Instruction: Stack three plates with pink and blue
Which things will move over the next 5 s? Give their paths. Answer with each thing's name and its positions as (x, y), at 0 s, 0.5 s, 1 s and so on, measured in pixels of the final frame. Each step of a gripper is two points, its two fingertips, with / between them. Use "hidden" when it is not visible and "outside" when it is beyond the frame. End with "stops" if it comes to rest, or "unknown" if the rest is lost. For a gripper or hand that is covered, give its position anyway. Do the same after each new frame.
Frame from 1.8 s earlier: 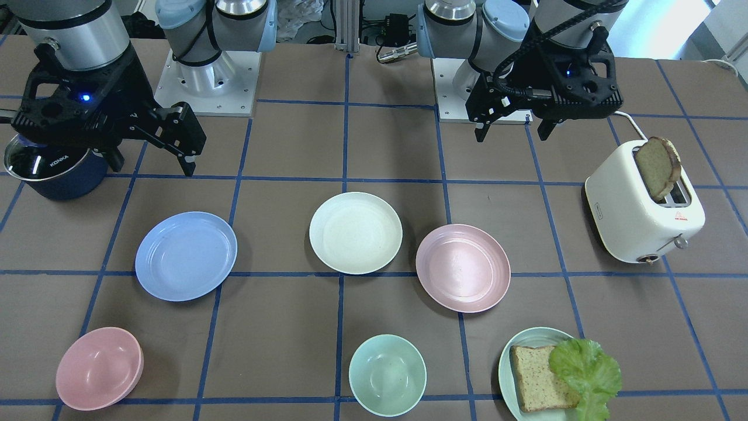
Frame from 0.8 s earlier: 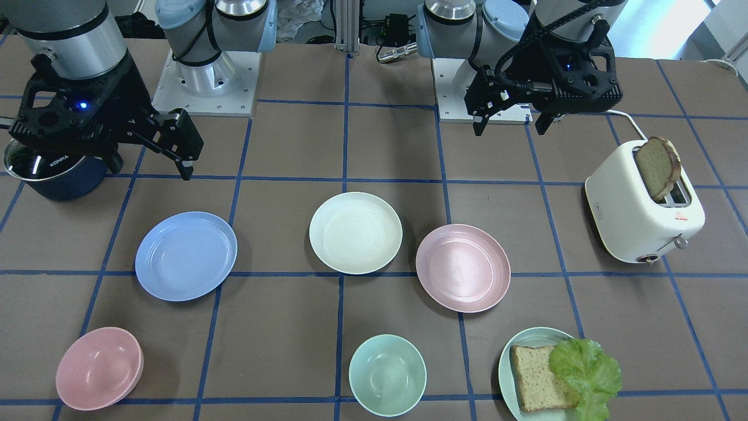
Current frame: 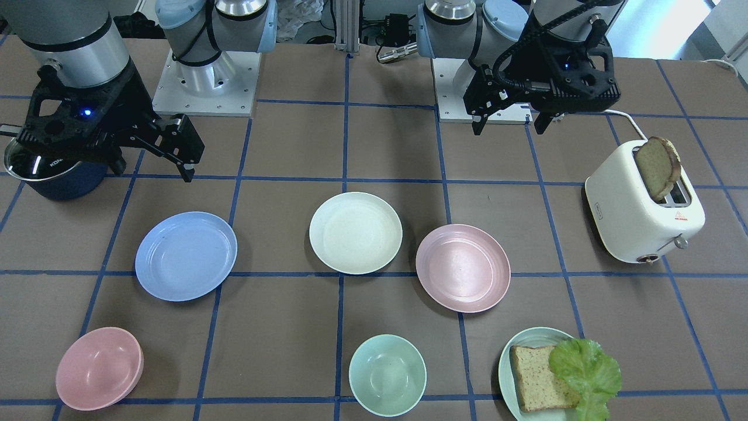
pink plate: (463, 268) (463, 268) (463, 268) (463, 268) (462, 268) (462, 268) (464, 267) (470, 265) (436, 252) (385, 236) (358, 228)
robot's left gripper: (535, 130)/(478, 131) (528, 140)/(472, 140) (505, 192)/(453, 193) (469, 249)/(423, 250) (450, 267)/(407, 268) (429, 271)/(402, 271) (418, 272)/(416, 272) (428, 264)/(427, 264) (379, 236)/(377, 236) (326, 214)/(324, 214) (312, 220)/(310, 219)
robot's right gripper: (189, 177)/(126, 171) (188, 179)/(125, 173) (168, 190)/(112, 182) (144, 212)/(96, 205) (154, 228)/(113, 223) (162, 233)/(124, 231) (165, 245)/(130, 242) (160, 247)/(147, 246) (151, 247)/(149, 246) (142, 242)/(140, 242) (138, 241)/(137, 241)

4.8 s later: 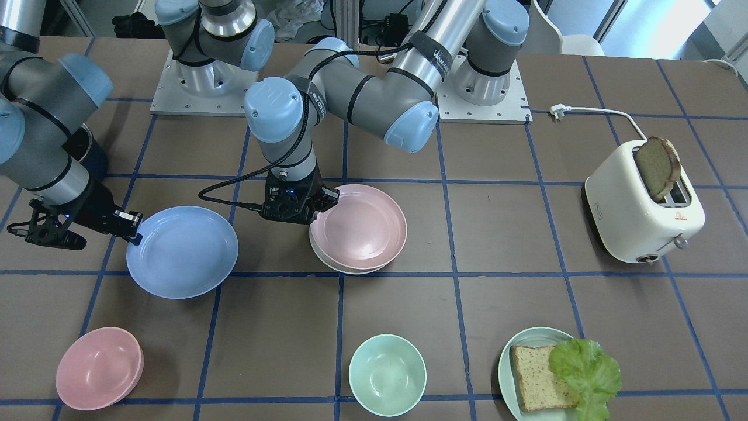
blue plate: (182, 251) (199, 248) (216, 245) (232, 242) (287, 229) (323, 216) (342, 216) (351, 223) (352, 229) stops
robot's left gripper: (314, 216)/(313, 216) (318, 221)/(306, 220) (344, 222)/(303, 219) (409, 213)/(357, 211) (470, 159)/(414, 157) (495, 146)/(439, 145) (501, 142)/(446, 142) stops
robot's right gripper: (139, 241)/(137, 241) (138, 241)/(136, 241) (146, 235)/(144, 234) (187, 227)/(186, 226) (240, 210)/(238, 209) (283, 196)/(282, 195) (303, 200)/(301, 200) (310, 205)/(308, 204) (312, 209)/(309, 209) (309, 226)/(286, 222) (256, 230)/(219, 223)

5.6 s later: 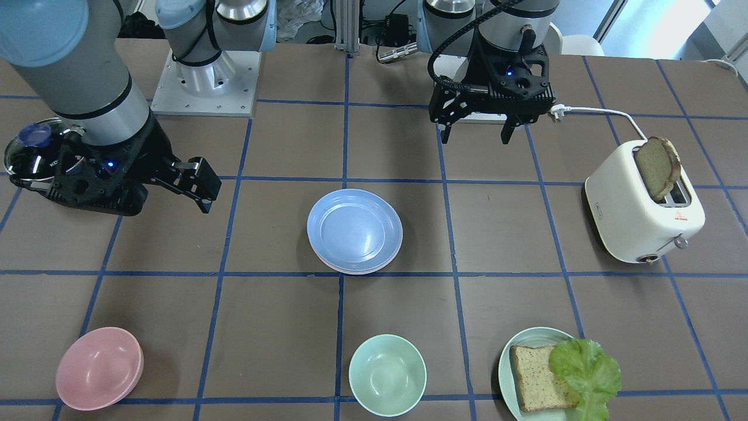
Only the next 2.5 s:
robot's right gripper: (206, 207)/(148, 199) (189, 198)/(129, 191) stops

